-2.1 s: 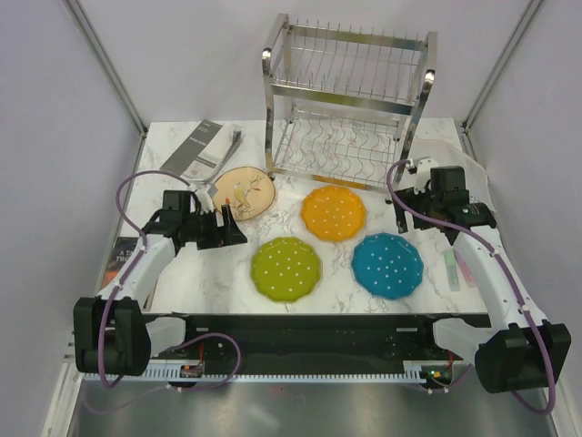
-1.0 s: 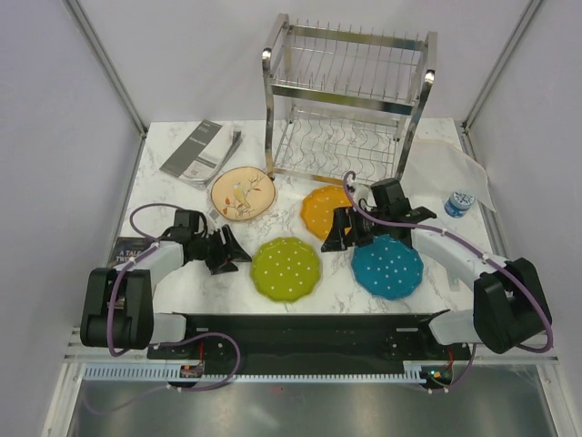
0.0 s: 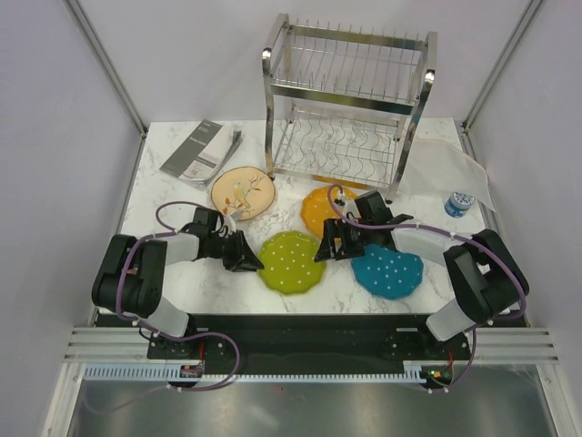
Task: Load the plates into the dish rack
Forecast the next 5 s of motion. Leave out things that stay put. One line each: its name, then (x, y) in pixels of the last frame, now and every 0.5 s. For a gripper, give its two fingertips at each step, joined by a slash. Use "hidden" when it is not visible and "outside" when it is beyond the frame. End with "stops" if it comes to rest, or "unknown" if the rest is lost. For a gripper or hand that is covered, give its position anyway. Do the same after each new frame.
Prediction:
green dotted plate: (291, 262) (285, 263) (284, 263) (288, 255) (308, 215) (343, 121) (383, 42) (410, 32) hidden hidden hidden
robot's left gripper: (260, 268)/(262, 266) (256, 272)/(258, 271) (256, 278)/(257, 277) (259, 276)/(260, 275) (237, 227)/(247, 224) (226, 180)/(239, 179) (237, 189)/(248, 189) (237, 200)/(249, 200) (238, 206)/(249, 205) stops
robot's right gripper: (316, 260)/(335, 258) (306, 258)/(322, 260) (299, 250)/(310, 255) (297, 255)/(301, 257) (316, 212)/(321, 210) (356, 118)/(362, 115) (399, 34)/(408, 34) (423, 28)/(433, 29) (428, 34)/(437, 35) (414, 46)/(423, 47) (406, 40)/(432, 43)

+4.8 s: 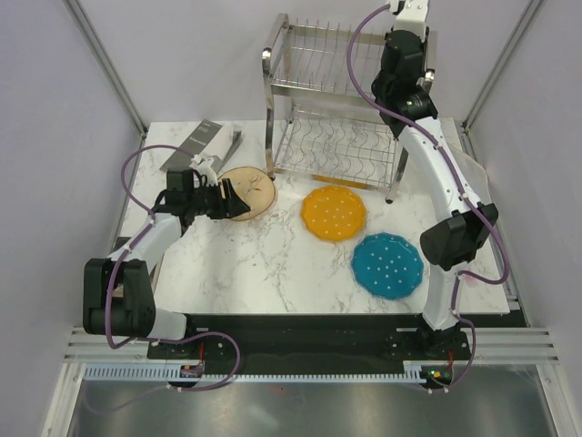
green dotted plate: hidden (416, 53) (416, 53) (416, 53) (420, 44) (422, 38) stops
blue dotted plate: (387, 266) (387, 266) (387, 266) (387, 266) (387, 266) (387, 266) (387, 266) (387, 266) (371, 271) (348, 280) (350, 281)
two-tier metal dish rack: (347, 107) (347, 107) (347, 107) (347, 107) (352, 102) (355, 98) stops
robot's left gripper: (237, 209)/(249, 208) (237, 188)/(249, 187) (243, 157)/(247, 156) (251, 160)/(251, 160) (250, 169)/(250, 169) (247, 192)/(257, 192) (286, 251)/(297, 251) (295, 256)/(305, 257) (286, 253)/(299, 252) (295, 262)/(306, 259) (314, 274)/(320, 272)
robot's right gripper: (415, 46)/(424, 47) (405, 26)/(439, 29) (439, 125)/(439, 125) (397, 181)/(397, 181) (409, 166)/(409, 166) (391, 173)/(416, 170) (414, 230)/(433, 225) (418, 259)/(429, 254) (394, 263)/(399, 261) (364, 261)/(369, 260) (372, 261)/(382, 260)

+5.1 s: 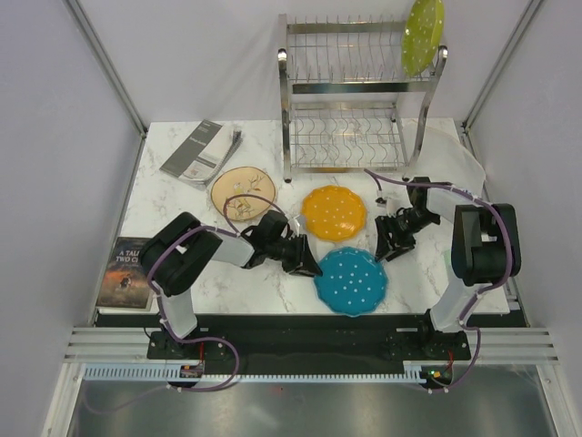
blue dotted plate: (351, 281) (355, 275) (360, 264) (375, 228) (388, 145) (412, 57) (408, 26) (395, 33) (393, 29) (404, 26) (412, 25)
robot's left gripper: (319, 274)/(322, 273) (325, 273)/(325, 273) (327, 270)/(328, 269) (301, 248)/(309, 248) (283, 239)/(291, 246) (282, 236)/(290, 243) (277, 235)/(285, 241) (280, 234)/(288, 240) (280, 239)/(288, 245) (279, 242)/(287, 248) (279, 244)/(287, 250)
robot's right gripper: (375, 261)/(385, 260) (375, 267)/(382, 269) (376, 263)/(378, 263) (391, 234)/(393, 232) (411, 131)/(416, 126) (438, 32)/(446, 30) (426, 3)/(436, 3) (426, 1)/(435, 0) outside outside outside

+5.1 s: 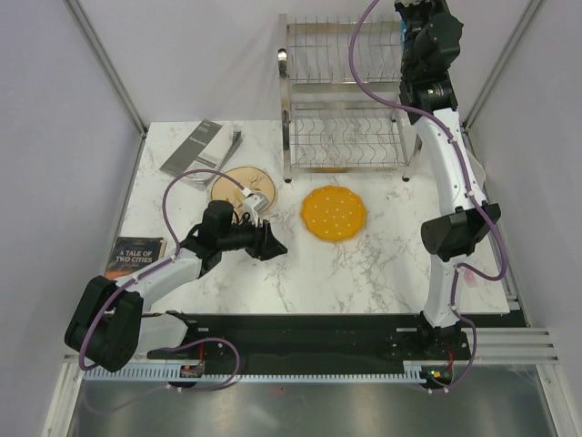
robot's left gripper: (279, 243)/(287, 249) (278, 244)/(287, 250) (277, 243)/(285, 249) (276, 243)/(284, 249) (273, 237)/(283, 243) (282, 228)/(292, 227) (275, 221)/(279, 219) (259, 223)/(266, 221) (254, 222)/(262, 220) (251, 231)/(260, 229) (251, 232)/(260, 230)
robot's right gripper: outside outside (415, 2)/outside (413, 0)/outside outside (380, 134)/(411, 121) (341, 214)/(341, 214) (319, 226)/(319, 226) (309, 248)/(309, 248) (308, 237)/(308, 237) (319, 222)/(319, 222)

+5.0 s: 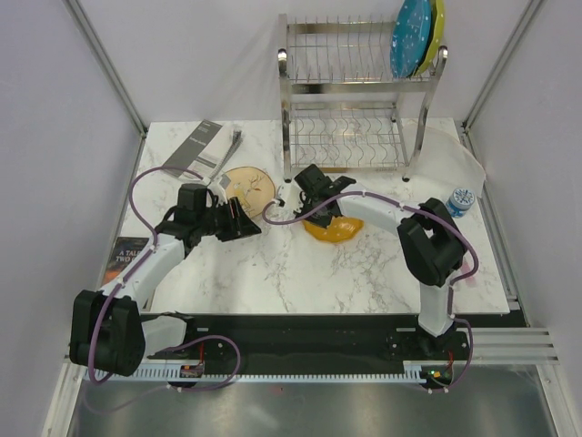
orange dotted plate: (333, 215) (329, 218) (321, 245) (317, 248) (318, 247) (318, 247) (320, 247) (324, 243) (335, 228) (339, 180) (349, 95)
robot's left gripper: (251, 232)/(260, 230) (251, 234)/(259, 232) (249, 232)/(258, 230) (256, 245)/(268, 240) (279, 244)/(288, 240) (288, 249)/(288, 249) (289, 249)/(289, 249) (292, 249)/(292, 249) (277, 237)/(286, 233) (253, 221)/(262, 218) (252, 221)/(261, 217)
robot's right gripper: (319, 222)/(319, 222) (317, 241)/(317, 241) (306, 269)/(306, 269) (330, 233)/(342, 220) (356, 256)/(370, 255) (347, 248)/(358, 252) (338, 245)/(347, 251) (336, 245)/(341, 249) (351, 224)/(355, 226) (358, 193)/(362, 193) (374, 92)/(377, 90)

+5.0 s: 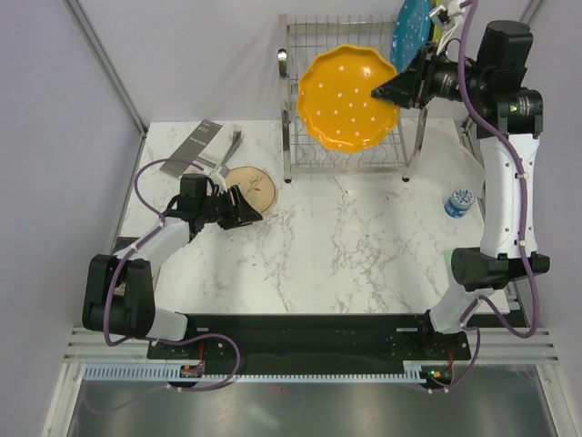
orange dotted plate: (348, 98) (367, 35) (389, 5) (389, 12) (401, 18) hidden hidden hidden (397, 36) stops
robot's left gripper: (252, 221)/(261, 217) (251, 223)/(261, 220) (249, 229)/(259, 226) (249, 233)/(258, 229) (249, 231)/(258, 228) (249, 234)/(258, 231) (249, 235)/(258, 232) (249, 237)/(258, 234) (249, 233)/(258, 231) (238, 185)/(244, 182) (247, 204)/(247, 204)
robot's right gripper: (374, 92)/(377, 89) (388, 30)/(393, 29) outside outside (422, 1)/outside (401, 18)/(410, 16) (403, 13)/(411, 11) (394, 8)/(409, 5) outside (376, 81)/(401, 72) (346, 180)/(358, 175)

